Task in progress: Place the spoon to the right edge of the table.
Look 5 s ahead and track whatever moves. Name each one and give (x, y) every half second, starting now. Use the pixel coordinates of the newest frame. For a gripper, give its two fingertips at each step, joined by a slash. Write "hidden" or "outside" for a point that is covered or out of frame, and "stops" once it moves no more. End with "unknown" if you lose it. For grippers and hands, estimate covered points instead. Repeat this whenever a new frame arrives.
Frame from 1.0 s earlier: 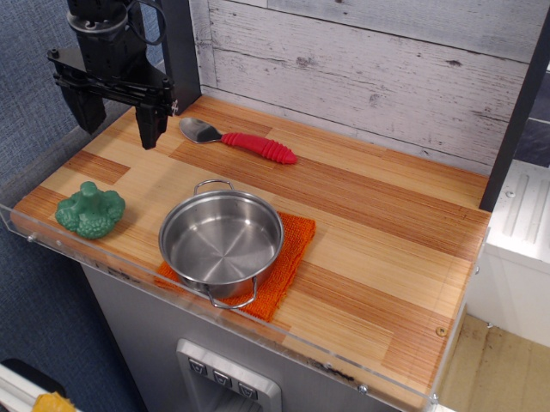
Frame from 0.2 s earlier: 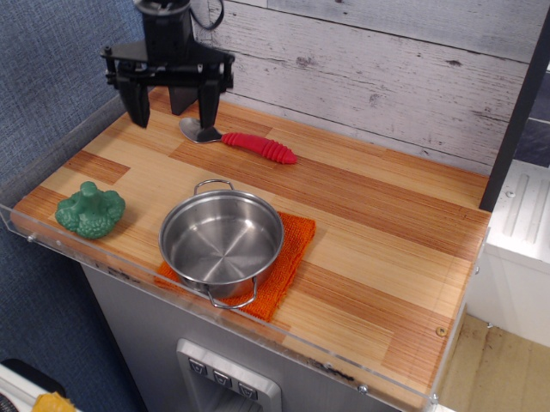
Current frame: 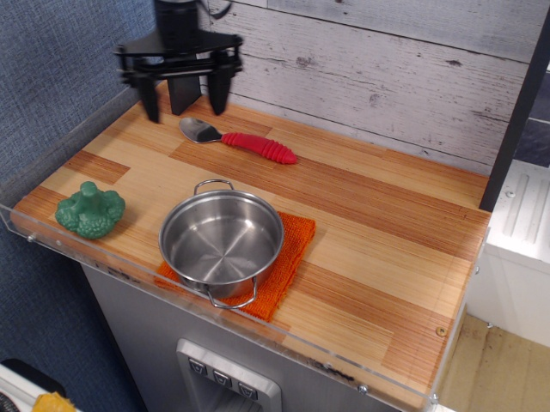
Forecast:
red-handled spoon: (239, 141) (239, 141) (239, 141) (240, 140) (243, 138) (245, 135) (264, 115) (332, 130) (363, 189) (388, 227) (399, 247)
black robot gripper: (155, 122)/(218, 114) (212, 130)/(257, 106) (236, 142)/(272, 115) (242, 160)/(275, 135) (247, 157)/(268, 139) (248, 154)/(269, 137) (261, 134)/(285, 118) (316, 151)/(351, 148) (343, 209)/(381, 215) (367, 247)/(403, 256) (370, 265)/(412, 276)

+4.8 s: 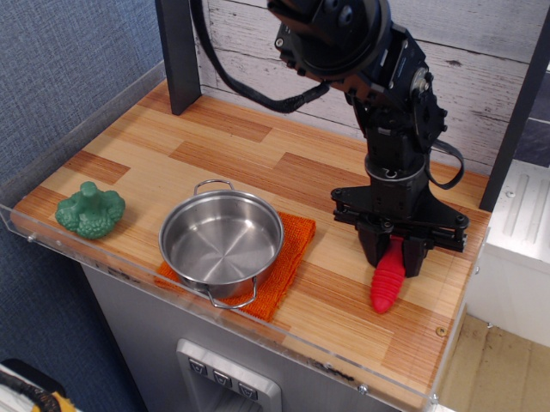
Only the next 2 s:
black robot gripper: (376, 266)/(412, 276) (362, 264)/(413, 277) (345, 237)/(409, 249) (312, 171)/(380, 181) (263, 136)/(328, 149)

